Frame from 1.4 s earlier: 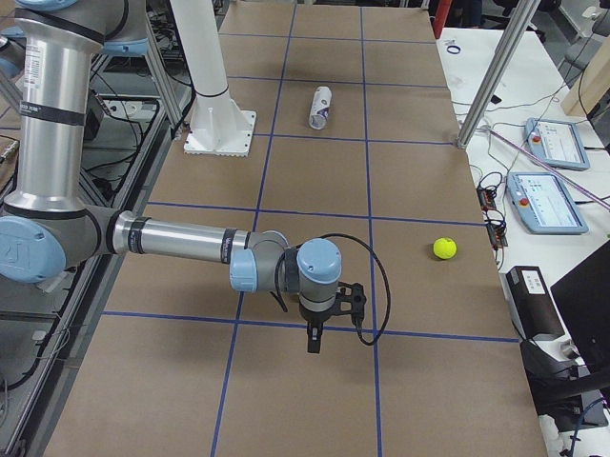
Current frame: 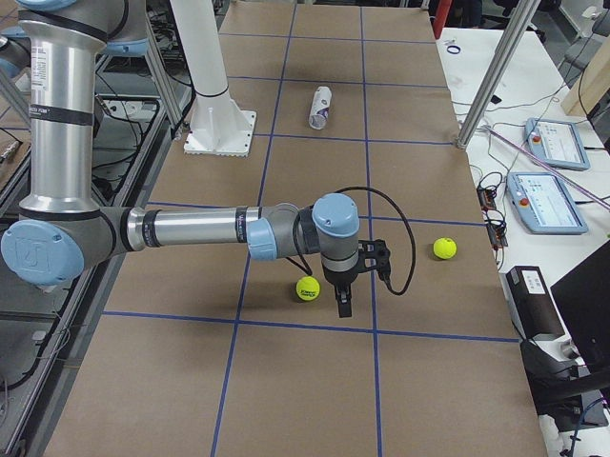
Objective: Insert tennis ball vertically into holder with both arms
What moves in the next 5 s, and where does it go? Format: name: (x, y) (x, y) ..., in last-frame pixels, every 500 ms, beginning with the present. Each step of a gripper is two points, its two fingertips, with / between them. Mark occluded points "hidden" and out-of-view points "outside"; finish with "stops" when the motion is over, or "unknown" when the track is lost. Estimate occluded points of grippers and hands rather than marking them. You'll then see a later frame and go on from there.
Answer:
robot's left gripper: outside outside outside/(372, 9) (386, 29)/(371, 36) (370, 64)/(351, 68) (349, 80)/(328, 82) (338, 96)/(317, 98) (331, 107)/(311, 109) (331, 113)/(311, 115) (331, 117)/(311, 118) (329, 119)/(309, 121)

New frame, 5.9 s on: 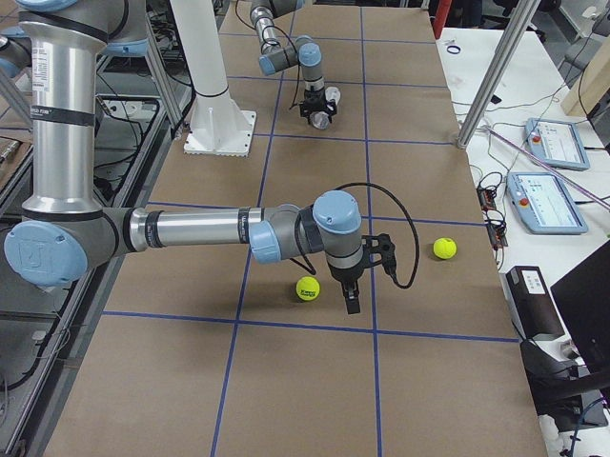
clear tennis ball can: (326, 108) (326, 108) (328, 105) (334, 97) (341, 88) (347, 82) (350, 86) (357, 92) (363, 97) (369, 103) (366, 107)
robot's left gripper: (330, 124)/(310, 125) (330, 125)/(311, 125) (330, 125)/(313, 125) (331, 121)/(315, 122) (344, 105)/(326, 107) (356, 86)/(336, 89) (364, 77)/(343, 80) (383, 60)/(363, 65) (389, 66)/(373, 71) (380, 84)/(365, 89) (376, 90)/(361, 96)
robot's right gripper: (349, 276)/(355, 309) (349, 276)/(355, 309) (349, 276)/(355, 309) (350, 276)/(355, 308) (350, 275)/(356, 307) (351, 274)/(357, 306) (352, 273)/(358, 305) (353, 273)/(358, 304) (355, 268)/(361, 300) (361, 254)/(365, 286) (360, 244)/(362, 275)

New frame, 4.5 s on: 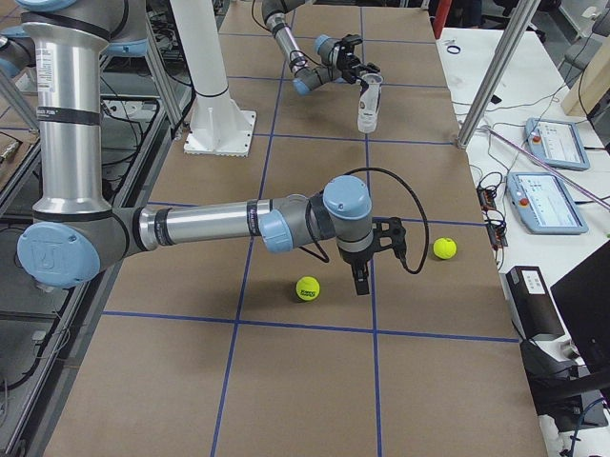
clear tennis ball can: (369, 103) (366, 107) (363, 111) (363, 112) stops
yellow tennis ball: (307, 288) (307, 288) (307, 288) (307, 288) (307, 288) (308, 288) (308, 288) (309, 286) (314, 275) (332, 246) (349, 213)
robot's left gripper: (380, 84)/(365, 90) (376, 90)/(361, 96) (375, 92)/(360, 98) (375, 93)/(360, 99) (375, 93)/(360, 99) (375, 93)/(359, 99) (375, 93)/(359, 99) (375, 93)/(359, 100) (373, 94)/(356, 102) (368, 99)/(350, 107) (366, 101)/(348, 108)
robot's right gripper: (361, 254)/(365, 286) (360, 244)/(362, 275) (349, 246)/(348, 275) (326, 256)/(323, 284) (315, 269)/(311, 295) (310, 276)/(307, 303) (307, 275)/(305, 301) (307, 280)/(306, 298) (311, 269)/(310, 288) (325, 242)/(324, 261) (359, 189)/(357, 207)

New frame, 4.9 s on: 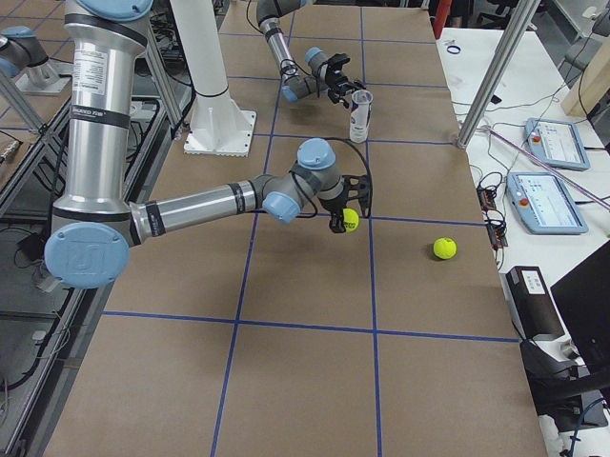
yellow tennis ball: (348, 220) (355, 176) (361, 133) (367, 96) (367, 90) (368, 84) (368, 78) (366, 82) (365, 87) (364, 91) (364, 94)
robot's right gripper: (354, 199)/(352, 217) (374, 147)/(371, 163) (371, 116)/(368, 132) (362, 86)/(357, 101) (357, 75)/(352, 87) (365, 72)/(360, 83) (367, 76)/(362, 87) (364, 80)/(359, 90) (365, 75)/(358, 89) (365, 74)/(358, 89) (376, 78)/(370, 94)

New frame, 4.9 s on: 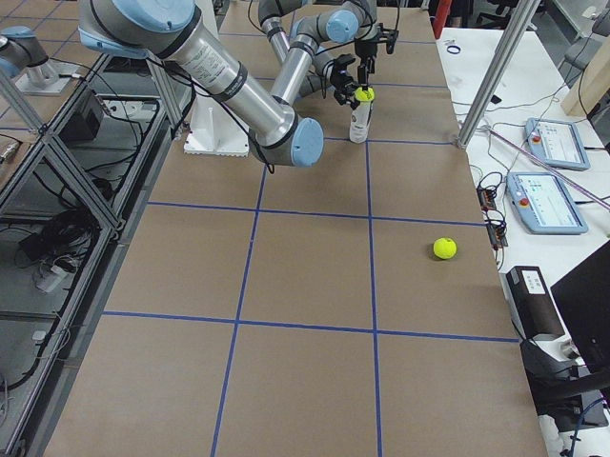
yellow tennis ball: (444, 248) (444, 248) (444, 248) (444, 248) (444, 248) (444, 248) (444, 248) (444, 248) (443, 218) (441, 186) (430, 152)
robot's right gripper: (372, 76)/(366, 92) (404, 113)/(403, 130) (435, 175)/(441, 196) (442, 222)/(450, 245) (437, 233)/(445, 254) (437, 240)/(445, 260) (441, 238)/(450, 258) (441, 243)/(447, 258) (447, 229)/(452, 244) (444, 187)/(447, 202) (433, 145)/(435, 161)

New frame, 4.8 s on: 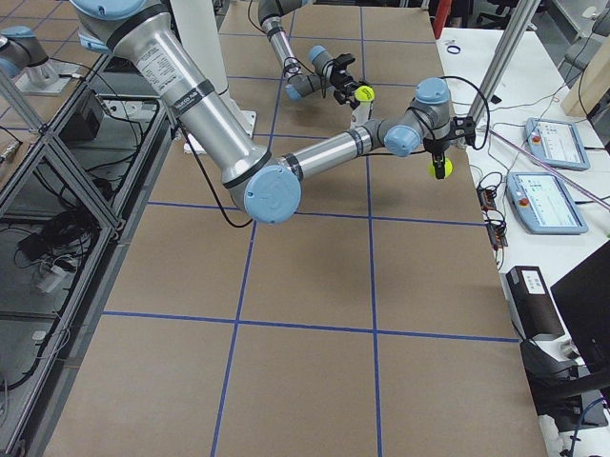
yellow tennis ball: (364, 94) (364, 94) (364, 94) (364, 94) (363, 102) (360, 120) (360, 127) stops
yellow tennis ball: (440, 168) (417, 132) (394, 97) (375, 77) (364, 79) (363, 89) (362, 106) (361, 118) stops
robot's left gripper: (372, 100)/(355, 109) (372, 100)/(356, 109) (372, 101)/(355, 109) (372, 101)/(355, 109) (372, 101)/(355, 109) (372, 101)/(355, 110) (372, 101)/(355, 110) (372, 101)/(355, 110) (372, 100)/(356, 109) (379, 89)/(361, 98) (389, 76)/(371, 85)
robot's right gripper: (439, 164)/(441, 180) (417, 119)/(418, 135) (387, 85)/(386, 99) (368, 71)/(367, 83) (363, 79)/(362, 90) (362, 84)/(361, 94) (362, 82)/(361, 93) (362, 78)/(360, 94) (364, 77)/(362, 93) (381, 85)/(380, 102) (404, 134)/(409, 154)

